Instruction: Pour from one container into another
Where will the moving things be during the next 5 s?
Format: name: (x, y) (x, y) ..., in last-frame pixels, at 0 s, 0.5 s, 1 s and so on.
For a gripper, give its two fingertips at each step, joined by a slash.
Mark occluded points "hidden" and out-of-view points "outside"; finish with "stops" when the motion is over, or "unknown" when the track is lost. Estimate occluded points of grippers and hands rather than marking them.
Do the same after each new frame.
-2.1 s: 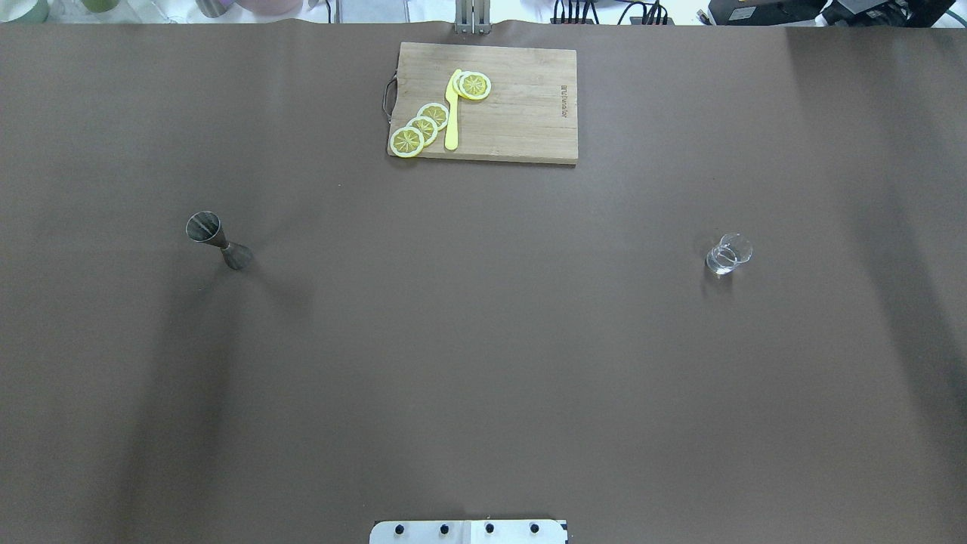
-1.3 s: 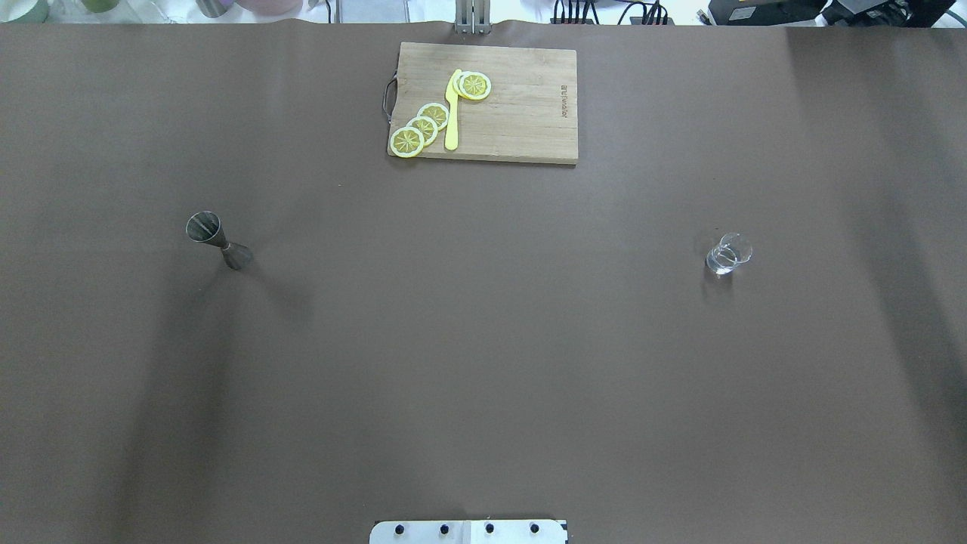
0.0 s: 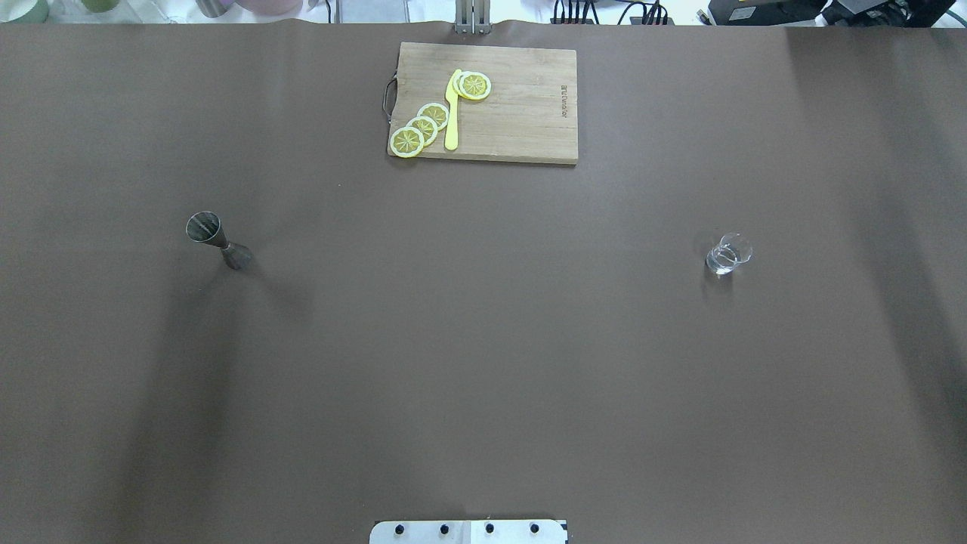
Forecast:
robot's left gripper: outside outside outside outside outside outside outside/(1, 218) (42, 207)/(55, 258) (93, 232)/(102, 284) (149, 251)/(161, 301) (210, 262)/(227, 305)
robot's right gripper: outside outside outside outside (935, 229)/outside (834, 244)/(869, 206) (808, 250)/(838, 207) (847, 288)/(863, 236) (847, 291)/(859, 239) (827, 282)/(835, 231) (815, 285)/(818, 232)

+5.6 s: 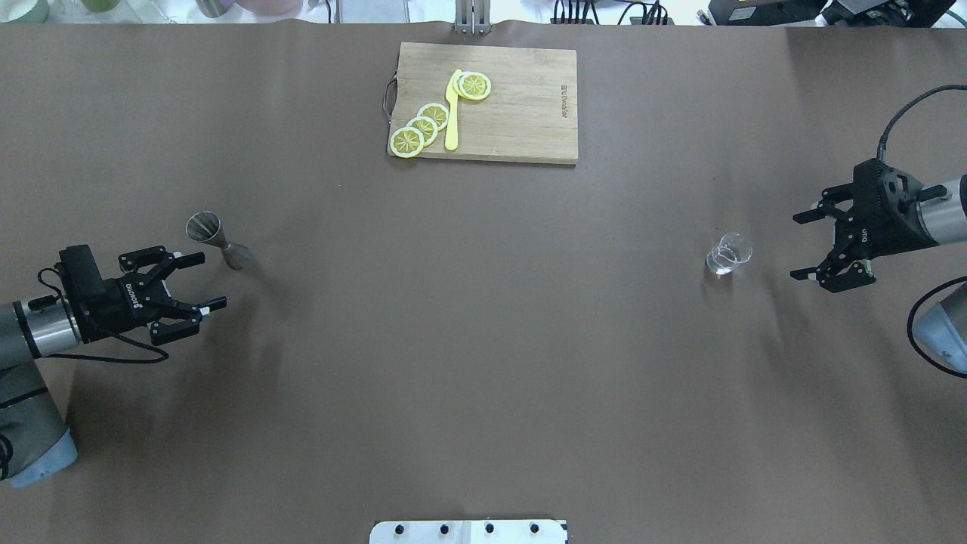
robot's left gripper: (202, 250)/(223, 291) (163, 225)/(193, 261) (170, 228)/(203, 257) (195, 255)/(232, 280) (162, 245)/(208, 262) (178, 241)/(225, 254) (190, 239)/(238, 250) (198, 238)/(245, 247) (204, 236)/(244, 243) (205, 232)/(243, 239) (215, 229)/(243, 233)
robot's right gripper: (787, 274)/(789, 222) (772, 281)/(771, 229) (757, 274)/(758, 224) (735, 261)/(739, 211) (731, 276)/(734, 226) (727, 279)/(731, 229) (722, 281)/(726, 233) (719, 280)/(723, 233) (717, 280)/(721, 233) (714, 278)/(718, 235) (709, 274)/(715, 234)

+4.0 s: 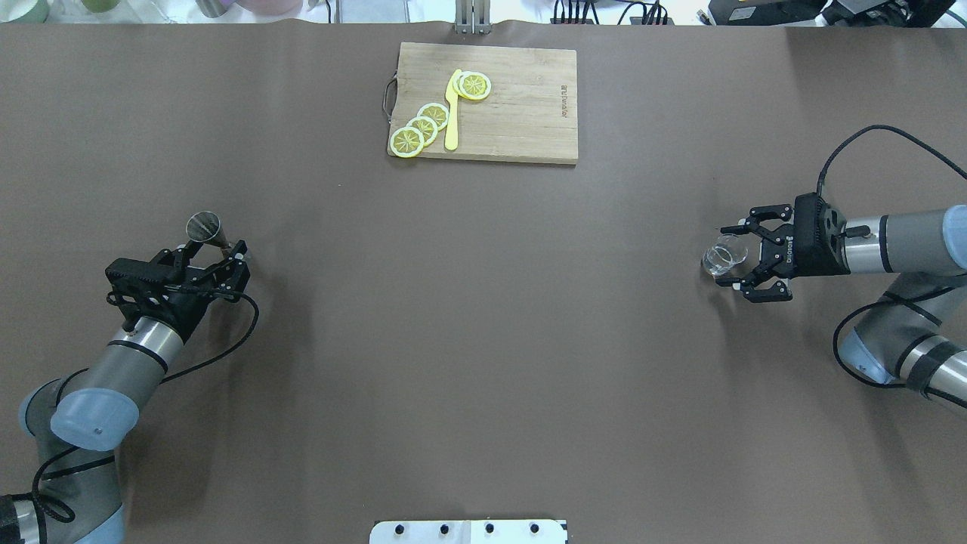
steel jigger: (219, 242) (220, 240) (220, 239) (223, 236) (237, 228) (280, 206) (308, 202) stops
small clear glass cup: (724, 258) (724, 257) (724, 255) (724, 253) (724, 248) (727, 233) (727, 197) (694, 152) (652, 125) (603, 125) (512, 158)
robot's left gripper: (204, 236)/(244, 242) (205, 232)/(243, 238) (216, 229)/(242, 233) (227, 231)/(239, 233) (236, 220)/(249, 223) (284, 195)/(297, 200) (312, 191)/(325, 196) (317, 191)/(330, 196) (320, 187)/(333, 192) (316, 188)/(329, 192) (316, 196)/(328, 199)
robot's right gripper: (717, 280)/(721, 233) (714, 278)/(718, 235) (709, 274)/(714, 234) (707, 271)/(712, 234) (704, 265)/(708, 239) (705, 249)/(710, 223) (702, 214)/(708, 188) (669, 173)/(676, 147) (633, 147)/(645, 121) (583, 159)/(596, 132) (502, 196)/(517, 166)

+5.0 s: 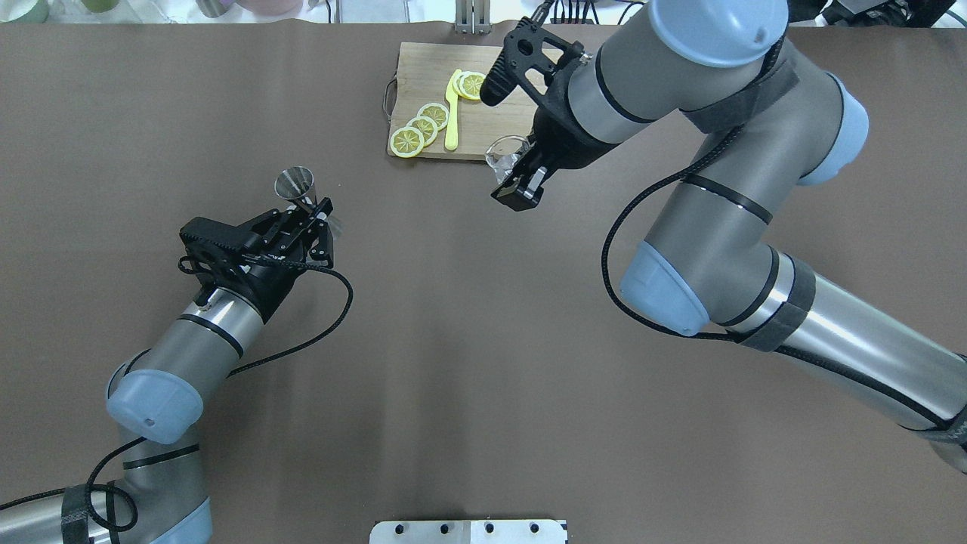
steel jigger: (310, 204) (307, 206) (303, 207) (291, 217) (303, 225) (330, 227) (387, 241) (402, 251) (411, 260) (420, 269) (420, 270)
small clear glass cup: (509, 159) (476, 173) (444, 187) (436, 185) (437, 183) (450, 175) (457, 175) (461, 192) (464, 212) (468, 232) (462, 234)
robot's left gripper: (316, 196)/(328, 199) (312, 198)/(324, 201) (308, 203)/(321, 206) (296, 210)/(308, 213) (310, 222)/(321, 226) (336, 222)/(348, 226) (393, 237)/(404, 242) (423, 263)/(435, 268) stops
robot's right gripper: (500, 197)/(515, 167) (455, 220)/(470, 189) (438, 223)/(452, 190) (433, 221)/(447, 189) (434, 221)/(449, 188) (446, 215)/(461, 181) (454, 214)/(469, 181) (458, 225)/(472, 191) (479, 251)/(487, 217) (479, 270)/(483, 235) (473, 268)/(475, 234)

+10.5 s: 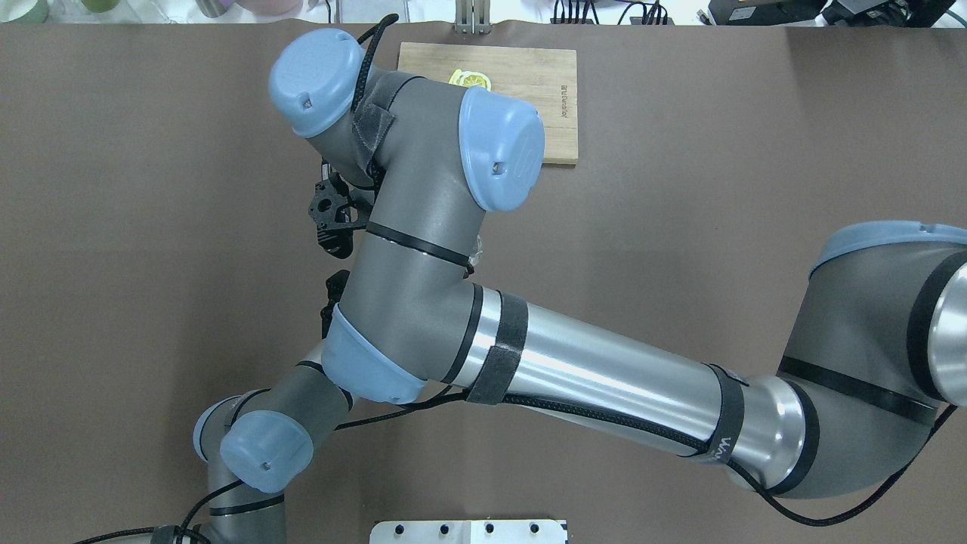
steel jigger: hidden hidden hidden (423, 270) (415, 272) (384, 276) (333, 282) (292, 274) (231, 262) (195, 258) (166, 253)
small clear glass cup: (458, 243) (458, 243) hidden hidden (505, 206) (587, 177) (634, 168) (662, 172) (699, 183) (714, 195) (733, 212)
robot's left gripper: (426, 266)/(439, 272) (427, 266)/(439, 272) (426, 266)/(438, 272) (426, 265)/(438, 271) (422, 266)/(434, 272) (391, 273)/(403, 279) (340, 277)/(352, 283) (277, 261)/(290, 267) (227, 249)/(240, 253) (188, 244)/(202, 247) (170, 245)/(183, 247)
robot's right gripper: (467, 272)/(461, 241) (466, 271)/(459, 239) (470, 269)/(463, 236) (474, 258)/(466, 224) (511, 232)/(506, 196) (596, 209)/(592, 172) (634, 198)/(630, 163) (661, 200)/(659, 168) (685, 209)/(685, 179) (700, 222)/(701, 194) (714, 234)/(716, 207)

